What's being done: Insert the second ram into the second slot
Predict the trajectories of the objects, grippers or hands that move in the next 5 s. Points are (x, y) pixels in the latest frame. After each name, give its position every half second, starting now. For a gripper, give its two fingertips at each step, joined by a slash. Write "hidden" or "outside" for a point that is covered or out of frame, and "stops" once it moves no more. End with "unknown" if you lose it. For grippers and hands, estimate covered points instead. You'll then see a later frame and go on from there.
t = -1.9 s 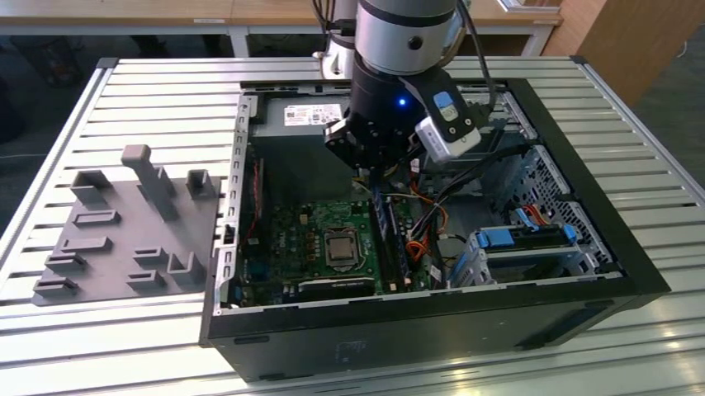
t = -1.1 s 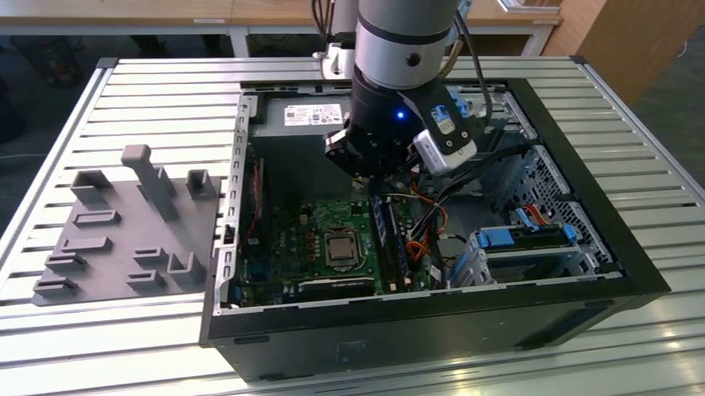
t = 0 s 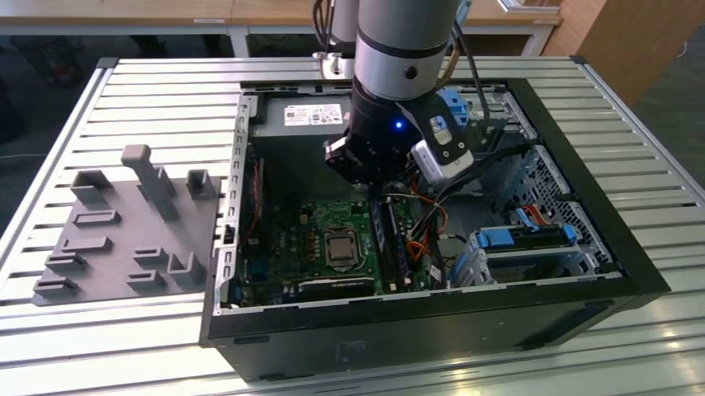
gripper: (376, 197)/(373, 197) (376, 202)/(373, 202) (378, 205)/(375, 205) (379, 207)/(376, 207) (381, 208)/(378, 209) (381, 210)/(378, 210) (382, 212)/(379, 212) (381, 215)/(378, 215) (380, 219)/(378, 219) stops

